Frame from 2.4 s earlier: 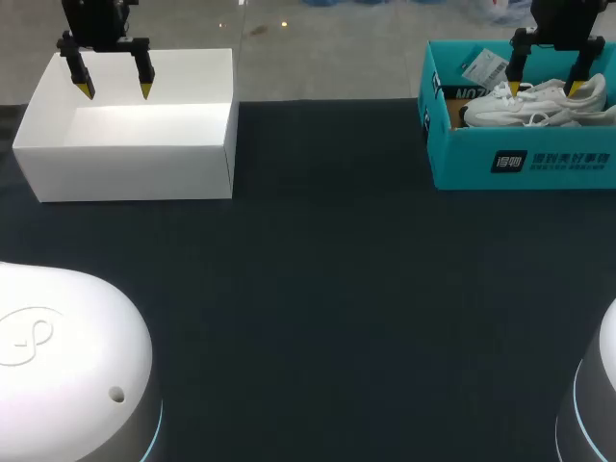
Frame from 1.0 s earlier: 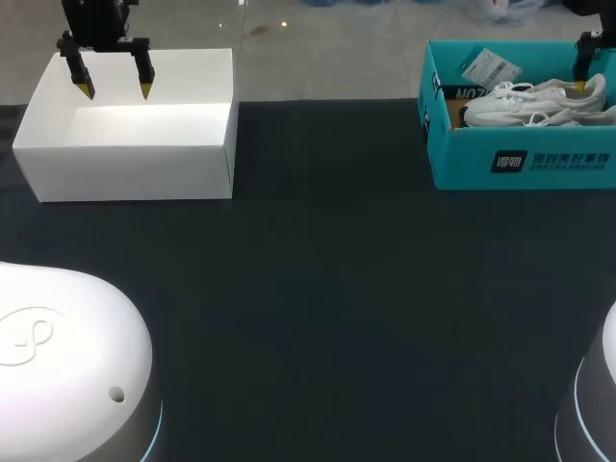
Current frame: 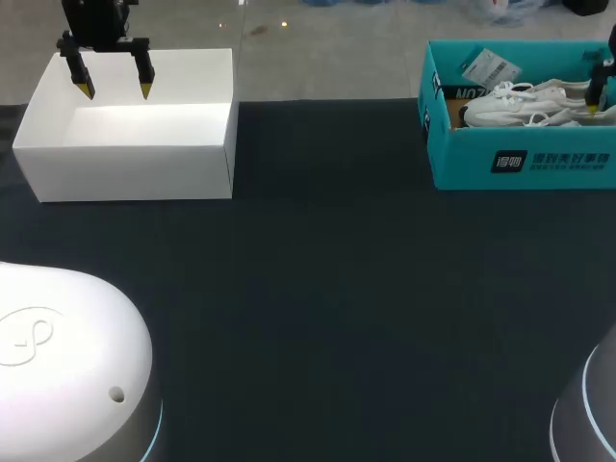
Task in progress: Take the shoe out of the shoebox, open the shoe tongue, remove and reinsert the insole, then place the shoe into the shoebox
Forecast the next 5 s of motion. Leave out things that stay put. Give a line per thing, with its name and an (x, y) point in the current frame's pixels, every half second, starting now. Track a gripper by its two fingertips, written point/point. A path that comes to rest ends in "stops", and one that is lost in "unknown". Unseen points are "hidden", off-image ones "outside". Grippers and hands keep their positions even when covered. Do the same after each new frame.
white sneaker: (560, 135) (560, 135) (557, 134) (561, 130) (565, 112) (566, 87) (565, 64) (564, 56) (556, 56) (536, 78) (497, 130)
robot's right gripper: (593, 115)/outside (588, 129)/outside (608, 131)/outside outside outside outside outside outside outside outside (582, 92)/(588, 92)

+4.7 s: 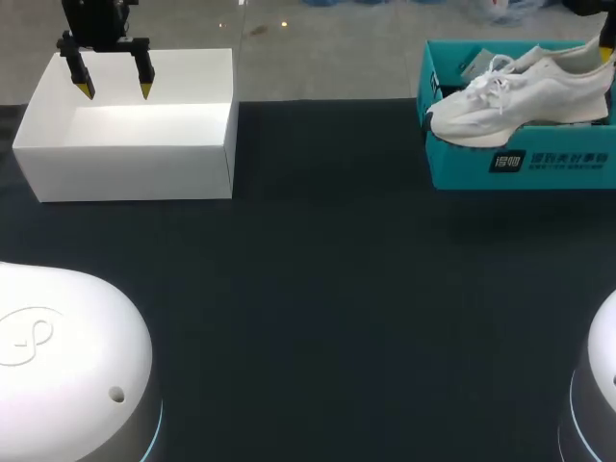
white sneaker: (523, 97) (475, 158) (427, 220) (391, 253) (383, 259) (362, 283) (347, 315) (340, 326) stops
robot's right gripper: (606, 66)/(612, 67) (558, 120)/(563, 120) (509, 179)/(514, 179) (476, 216)/(481, 216) (474, 216)/(479, 216) (444, 247)/(449, 248) (423, 280)/(428, 280) (412, 292)/(422, 293) (385, 281)/(435, 286) (393, 260)/(449, 264) (404, 256)/(461, 261)

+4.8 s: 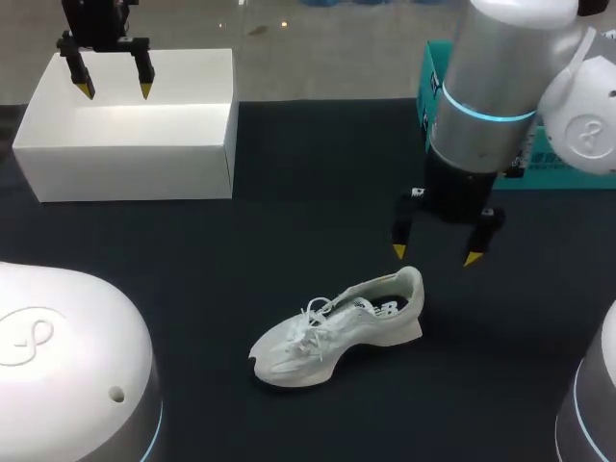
robot's right gripper: (404, 256)/(461, 261) (405, 256)/(461, 253) (436, 267)/(477, 244) (454, 283)/(472, 241) (463, 280)/(457, 232) (482, 285)/(454, 235) (496, 283)/(476, 233) (533, 285)/(516, 235) (553, 299)/(537, 249) stops

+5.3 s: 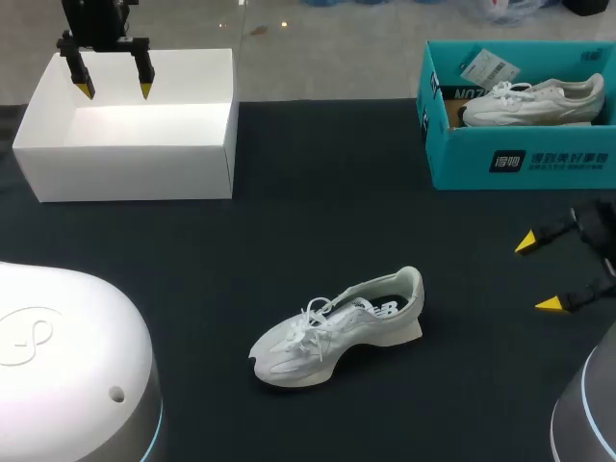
white sneaker: (339, 329) (339, 329) (339, 329) (339, 329) (339, 329) (339, 329) (338, 329) (338, 326) (348, 319) (362, 322) (365, 328)
robot's right gripper: (538, 306)/(520, 257) (484, 313)/(462, 266) (454, 317)/(433, 274) (442, 310)/(425, 268) (441, 315)/(422, 272) (420, 319)/(397, 278) (406, 331)/(381, 293) (397, 333)/(376, 298) (413, 327)/(399, 289) (424, 340)/(416, 299) (427, 351)/(421, 310)

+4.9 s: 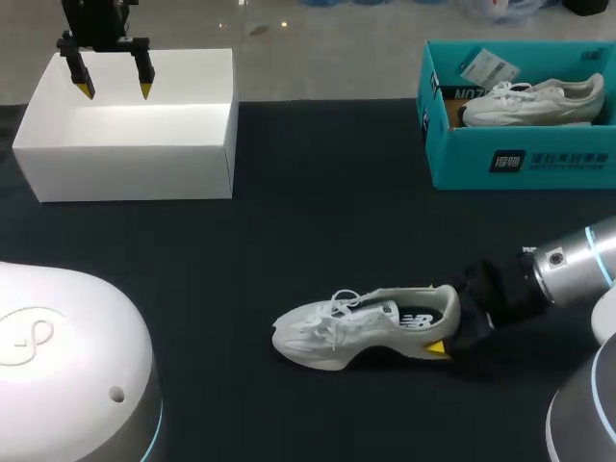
robot's left gripper: (95, 97)/(144, 97) (95, 97)/(144, 97) (95, 97)/(144, 97) (95, 97)/(144, 97) (108, 102)/(157, 100) (127, 136)/(180, 132) (167, 168)/(221, 166) (191, 182)/(245, 181) (194, 180)/(247, 179) (225, 202)/(281, 199) (270, 228)/(327, 229)

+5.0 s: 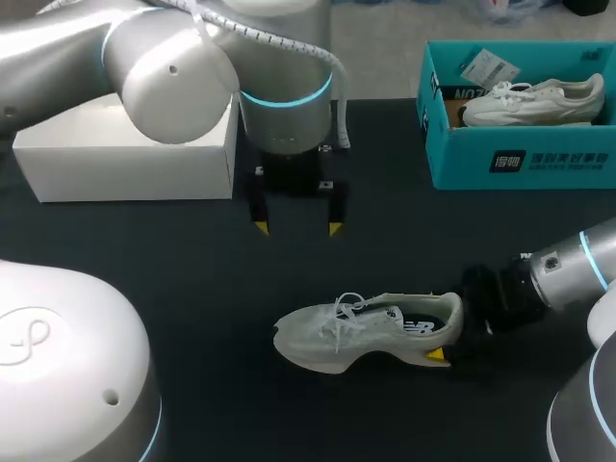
robot's left gripper: (270, 228)/(327, 229) (303, 274)/(359, 274) (327, 289)/(383, 292) (347, 294)/(401, 303) (355, 297)/(408, 312) (354, 306)/(405, 321) (344, 311)/(394, 325) (332, 307)/(383, 316) (343, 304)/(369, 307) (363, 304)/(370, 304) (362, 297)/(364, 297)

